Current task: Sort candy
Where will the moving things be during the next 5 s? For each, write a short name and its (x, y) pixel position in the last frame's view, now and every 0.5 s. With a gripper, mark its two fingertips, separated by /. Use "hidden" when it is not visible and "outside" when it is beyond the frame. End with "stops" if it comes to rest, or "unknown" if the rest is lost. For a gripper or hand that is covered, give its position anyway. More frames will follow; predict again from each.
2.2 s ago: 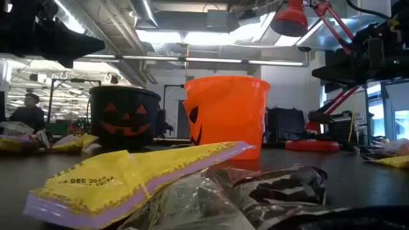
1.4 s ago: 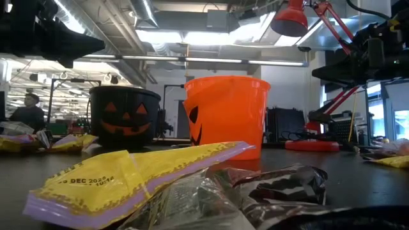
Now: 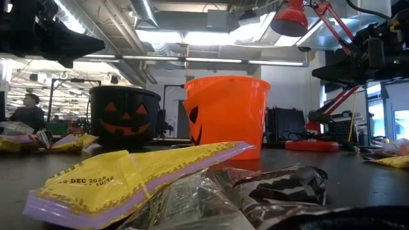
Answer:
left gripper: (104, 45)/(102, 47) (104, 45)/(102, 47) (104, 45)/(102, 47) (104, 45)/(102, 47) (104, 43)/(102, 45) (103, 37)/(101, 39) (99, 10)/(97, 12) outside outside outside (176, 17)/(172, 20)

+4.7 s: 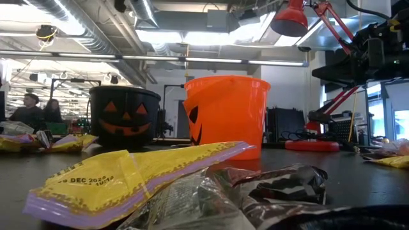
left gripper: outside (176, 17)/(172, 20) (194, 47)/(183, 53) (192, 56)/(185, 61) (176, 33)/(167, 38) (153, 27)/(144, 34) (139, 37)/(130, 44) (103, 79)/(92, 83) (67, 121)/(54, 121) (53, 137)/(41, 136) (54, 136)/(46, 136)

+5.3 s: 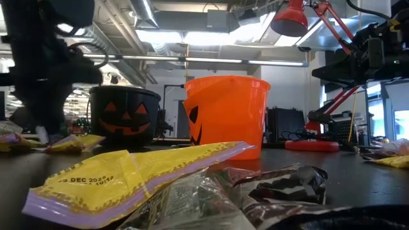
dark brown and silver candy packet: (47, 135) (115, 72) (131, 61) hidden hidden hidden hidden hidden hidden hidden hidden
green candy in clear wrapper: (8, 130) (8, 130) (8, 130) (8, 130) (8, 130) (8, 130) (8, 130) (8, 130) (11, 130) (18, 131) (26, 132)
left gripper: (54, 135)/(49, 135) (118, 68)/(114, 69) (134, 57)/(130, 58) (131, 65)/(125, 65) (121, 62)/(114, 61) (106, 51)/(100, 51) (86, 59)/(80, 60) (52, 101)/(43, 101) (29, 128)/(19, 127) (17, 136)/(9, 134) (11, 140)/(3, 139)

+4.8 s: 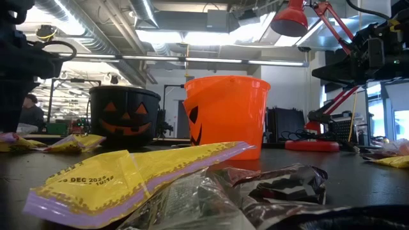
green candy in clear wrapper: (22, 131) (31, 133) (34, 134) (32, 134) (29, 135) hidden hidden hidden (219, 14) hidden hidden
left gripper: (10, 141)/(3, 139) (13, 140)/(4, 139) (59, 98)/(54, 98) (51, 119)/(41, 118) (42, 141)/(27, 138) outside outside outside (226, 5)/(220, 9) (237, 15)/(230, 26) outside

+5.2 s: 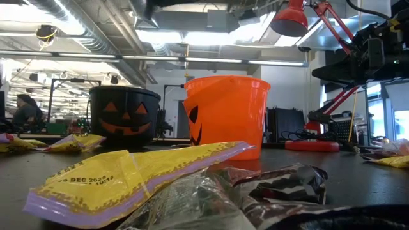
yellow and purple candy packet: (75, 144) (75, 144) (75, 144) (75, 144) (76, 145) (77, 145) (102, 116) (143, 67) (183, 19) (192, 7) (192, 7)
left gripper: outside (123, 58)/(114, 64) (110, 97)/(101, 96) (98, 131)/(88, 123) (89, 144)/(73, 135) (85, 150)/(73, 143) (109, 118)/(101, 115) (148, 65)/(140, 65) (186, 12)/(180, 15) (194, 1)/(188, 4) (194, 1)/(189, 3)
right gripper: (312, 73)/(314, 74) (312, 73)/(314, 74) (312, 73)/(314, 74) (312, 73)/(314, 74) (312, 73)/(314, 74) (313, 69)/(315, 70) (310, 56)/(312, 58) (304, 39)/(307, 41) (298, 23)/(301, 25) (266, 4)/(271, 8) outside

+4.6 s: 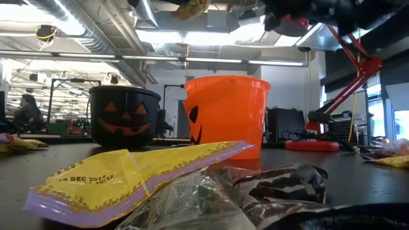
yellow and purple candy packet: (192, 7) (192, 7) (192, 7) (192, 8) (194, 9) (203, 4) (208, 1) hidden hidden hidden hidden
left gripper: (194, 1)/(189, 3) (194, 1)/(189, 3) (194, 1)/(189, 3) (194, 1)/(189, 3) (194, 1)/(187, 6) outside outside outside (172, 25)/(163, 31) (189, 26)/(180, 33) (197, 25)/(189, 33)
right gripper: (259, 1)/(264, 5) outside outside (202, 1)/(207, 6) (201, 1)/(204, 3) outside outside outside outside outside outside

